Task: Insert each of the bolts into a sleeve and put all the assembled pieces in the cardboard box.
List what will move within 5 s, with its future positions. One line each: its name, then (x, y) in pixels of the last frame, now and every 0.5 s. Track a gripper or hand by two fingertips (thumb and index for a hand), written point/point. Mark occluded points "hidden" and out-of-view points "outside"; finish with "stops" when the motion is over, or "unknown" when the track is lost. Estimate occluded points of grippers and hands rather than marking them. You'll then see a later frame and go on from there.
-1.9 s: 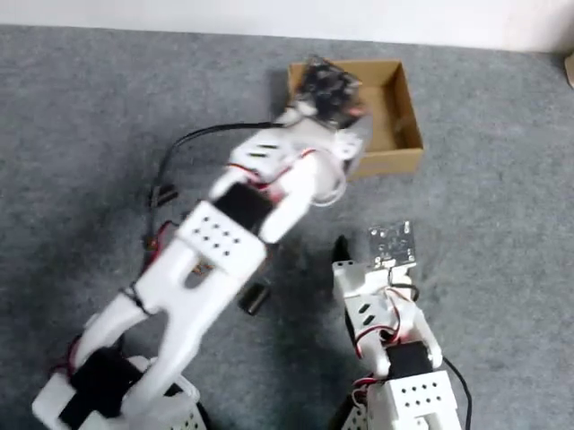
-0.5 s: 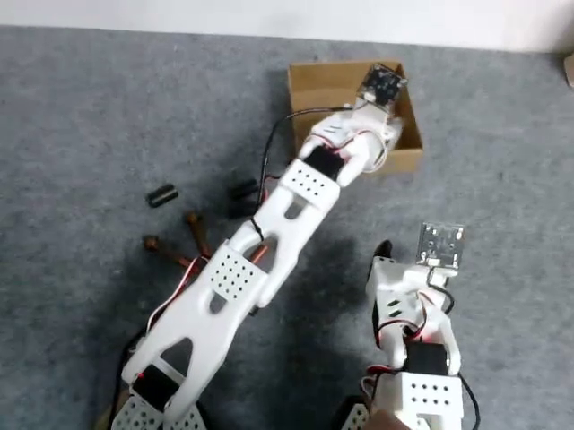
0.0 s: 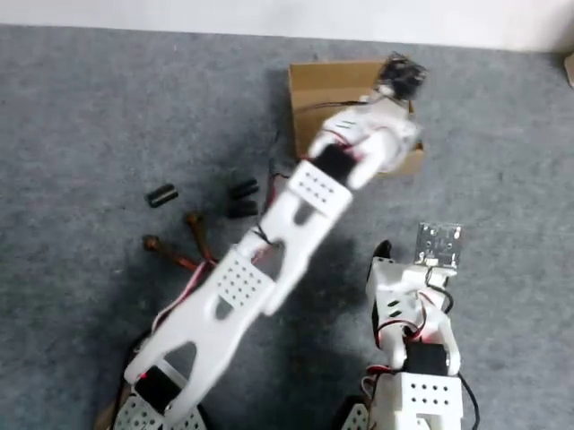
left gripper: (377, 125)/(400, 142) (450, 161)/(475, 193) (250, 104)/(268, 134) (137, 149)/(153, 155) (152, 213)/(163, 212) (163, 226)/(171, 228) (158, 230)/(166, 232) stops
right gripper: (384, 241)/(390, 241) (384, 241)/(390, 241) (384, 241)/(390, 241) (384, 241)/(390, 241) (374, 245)/(381, 245) (364, 251)/(372, 251) (364, 259)/(373, 259) (380, 287)/(400, 289) (376, 299)/(398, 301) (375, 301)/(392, 303) (368, 300)/(380, 299)

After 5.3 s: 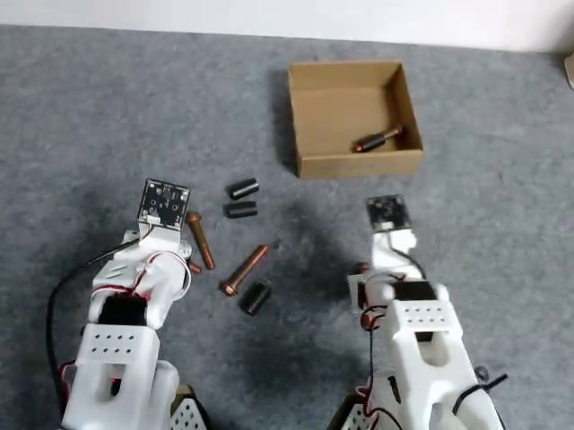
copper bolt: (364, 296) (361, 287) (354, 283) (320, 267) (259, 257) (272, 246) stops
left gripper: (157, 228)/(165, 230) (176, 214)/(185, 218) (185, 198)/(196, 203) (165, 204)/(183, 205) (152, 204)/(169, 204) stops
right gripper: (359, 297)/(371, 295) (354, 288)/(367, 285) (348, 285)/(360, 281) (315, 270)/(326, 263) (255, 262)/(264, 253) (267, 254)/(283, 243) (259, 269)/(279, 264) (251, 285)/(274, 285) (247, 296)/(271, 300) (260, 292)/(278, 293) (275, 285)/(293, 286)

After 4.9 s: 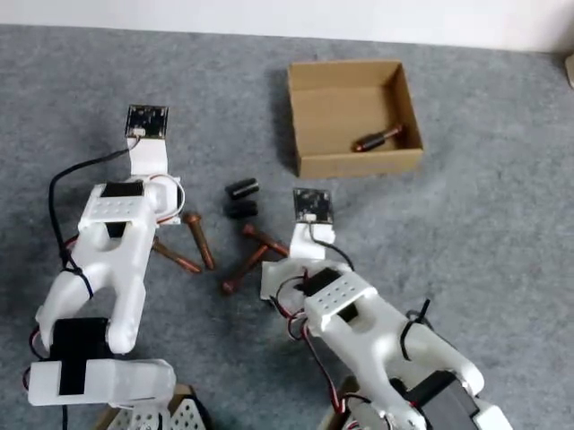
black sleeve: hidden hidden hidden hidden hidden (319, 231) (318, 242) stops
copper bolt: (200, 240) (200, 240) (200, 240) (200, 240) (200, 240) (200, 240) (198, 241) (188, 246) (188, 246) (190, 244) (192, 243)
left gripper: (152, 203)/(169, 203) (152, 203)/(169, 203) (152, 203)/(169, 203) (153, 203)/(169, 203) (161, 208)/(177, 209) (180, 218)/(197, 221) (186, 225)/(210, 223) (180, 234)/(204, 229) (174, 245)/(196, 239) (179, 243)/(194, 237) (183, 241)/(193, 234)
right gripper: (278, 283)/(296, 284) (263, 293)/(281, 292) (254, 299)/(272, 298) (265, 291)/(282, 292) (290, 263)/(308, 267) (309, 236)/(327, 238) (309, 246)/(327, 250) stops

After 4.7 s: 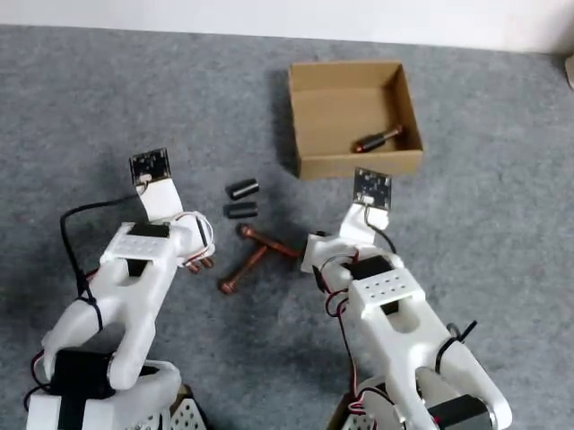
black sleeve: (320, 241) (320, 241) (320, 238) (299, 240) hidden hidden hidden hidden hidden hidden hidden
copper bolt: (192, 243) (193, 243) hidden (206, 165) (219, 172) (241, 185) (263, 198) (262, 200) (261, 202) (262, 213) (263, 231)
left gripper: (182, 240)/(193, 234) (184, 241)/(194, 235) (182, 211)/(193, 209) (190, 185)/(203, 185) (210, 184)/(225, 184) (232, 199)/(251, 198) (254, 213)/(277, 211) (253, 215)/(276, 213) (252, 217)/(275, 214) (252, 224)/(280, 225) (253, 235)/(290, 241)
right gripper: (311, 245)/(329, 248) (311, 245)/(329, 248) (311, 241)/(329, 245) (290, 245)/(307, 243) (273, 247)/(290, 242) (270, 246)/(287, 239) (266, 245)/(283, 237) (264, 249)/(281, 243) (262, 254)/(279, 248) (261, 258)/(278, 251) (260, 261)/(277, 253)

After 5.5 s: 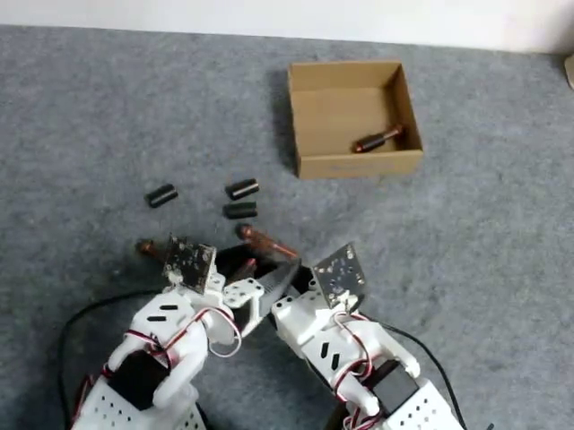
black sleeve: hidden hidden (267, 259) (301, 180) (335, 100) (358, 92) hidden hidden (366, 122) stops
copper bolt: (264, 248) (266, 253) (266, 251) (301, 174) (335, 97) (358, 97) hidden hidden (361, 130) stops
left gripper: (253, 245)/(300, 258) (224, 219)/(302, 250) (195, 212)/(206, 210) (192, 207)/(202, 205) (190, 202)/(197, 200) (190, 202)/(197, 200) (188, 201)/(195, 199) (182, 201)/(190, 198) (174, 199)/(181, 196) (170, 198)/(177, 195) (163, 199)/(170, 197)
right gripper: (260, 263)/(277, 255) (259, 262)/(276, 254) (257, 262)/(275, 254) (290, 185)/(310, 178) (323, 107)/(345, 103) (356, 109)/(378, 109) (341, 107)/(369, 108) (277, 84)/(304, 83) (268, 198)/(293, 192) (276, 281)/(298, 270) (271, 274)/(292, 259)
hand on the right: outside outside outside outside outside (429, 411)/(451, 379) (453, 426)/(442, 383) outside outside outside outside

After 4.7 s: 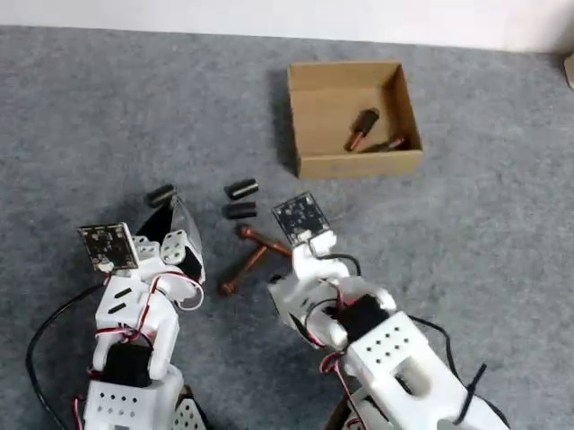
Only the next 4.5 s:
copper bolt: (269, 243) (269, 243) (269, 243) hidden hidden hidden hidden hidden hidden (280, 249)
black sleeve: (240, 210) (240, 210) (240, 210) hidden hidden (226, 212) (226, 213) (225, 213) (225, 213) hidden
left gripper: (170, 198)/(177, 195) (159, 200)/(166, 198) (149, 202)/(156, 200) (145, 202)/(152, 201) (145, 202)/(152, 201) (145, 202)/(152, 201) (145, 202)/(152, 201) (145, 202)/(152, 201) (142, 203)/(149, 201) (129, 205)/(136, 203)
right gripper: (274, 282)/(296, 269) (268, 268)/(289, 253) (258, 250)/(278, 235) (235, 225)/(253, 209) (231, 221)/(249, 205) (232, 215)/(249, 198) (233, 213)/(249, 197) (234, 213)/(249, 198) (232, 211)/(246, 197) (219, 205)/(232, 192)

